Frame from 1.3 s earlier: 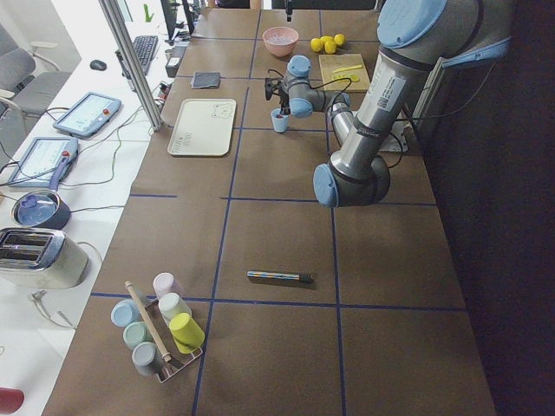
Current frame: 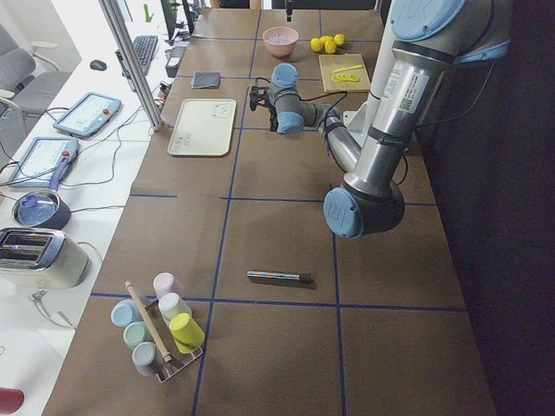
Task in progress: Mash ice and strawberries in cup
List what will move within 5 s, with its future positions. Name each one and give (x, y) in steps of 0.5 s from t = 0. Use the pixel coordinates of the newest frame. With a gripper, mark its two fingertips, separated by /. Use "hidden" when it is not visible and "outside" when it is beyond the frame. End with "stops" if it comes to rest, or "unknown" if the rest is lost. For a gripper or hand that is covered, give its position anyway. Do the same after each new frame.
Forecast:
metal muddler with black tip: (280, 277) (280, 277) (280, 277) (280, 277) (280, 277) (280, 277) (280, 277) (280, 277) (280, 277) (280, 275) (280, 256)
robot's left gripper: (272, 129)/(274, 112) (261, 169)/(265, 152) (253, 230)/(261, 213) (247, 277)/(253, 257) (249, 287)/(252, 267) (251, 285)/(254, 264) (254, 285)/(258, 265) (257, 285)/(260, 265) (258, 284)/(261, 266) (259, 278)/(260, 270) (259, 242)/(261, 235)
robot's right gripper: (288, 23)/(287, 15) (288, 18)/(285, 10) (289, 12)/(286, 4) stops

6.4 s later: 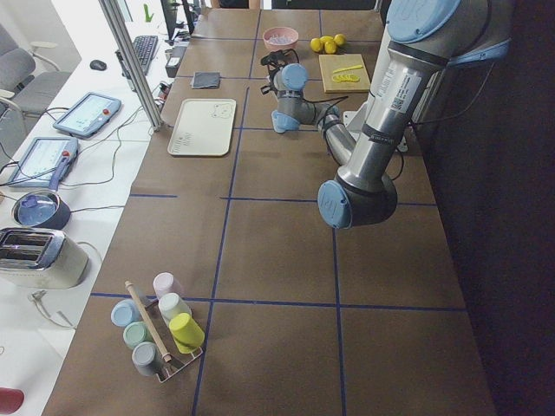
metal muddler with black tip: (277, 102) (276, 96) (275, 90) (275, 89) (277, 93) (279, 97) (280, 94) (280, 88) (278, 89) (267, 120) (256, 152)
robot's left gripper: (269, 89)/(275, 86) (268, 72)/(274, 70) (268, 71)/(274, 69) (271, 74)/(276, 72) (271, 80)/(277, 78) (274, 84)/(280, 82) (275, 84)/(280, 82) (276, 72)/(282, 70) (274, 70)/(280, 68) (264, 88)/(270, 86) (246, 135)/(252, 132)

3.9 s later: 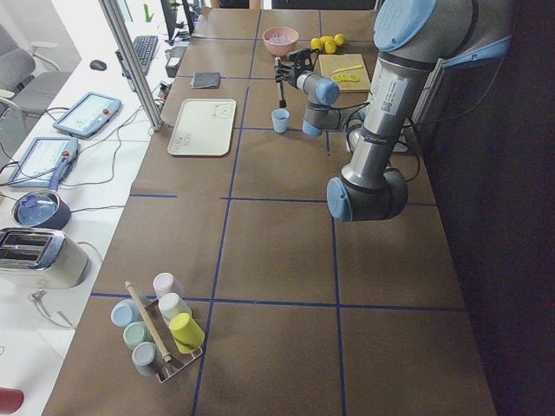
metal muddler with black tip: (280, 83) (269, 115) (258, 146) (261, 182) (268, 219) (275, 256) (277, 270) (277, 274) (277, 278) stops
robot's left gripper: (275, 68)/(281, 66) (266, 82)/(272, 80) (250, 127)/(256, 124) (241, 180)/(246, 176) (254, 234)/(257, 228) (257, 263)/(259, 257) (255, 274)/(257, 268) (257, 281)/(258, 275) (257, 283)/(258, 277) (257, 284)/(258, 277) (257, 288)/(259, 272)

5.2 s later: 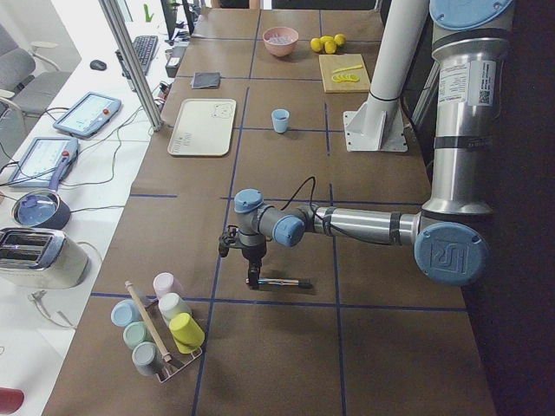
robot's left gripper: (256, 288)/(259, 267) (255, 271)/(259, 248) (252, 282)/(257, 254) (262, 287)/(265, 257) (272, 291)/(275, 261) (272, 292)/(276, 261) (273, 293)/(277, 262) (274, 294)/(278, 264) (275, 295)/(278, 264) (276, 298)/(278, 267) (278, 302)/(280, 271)
robot's right gripper: (289, 3)/outside (290, 4)/outside (296, 6)/outside stops

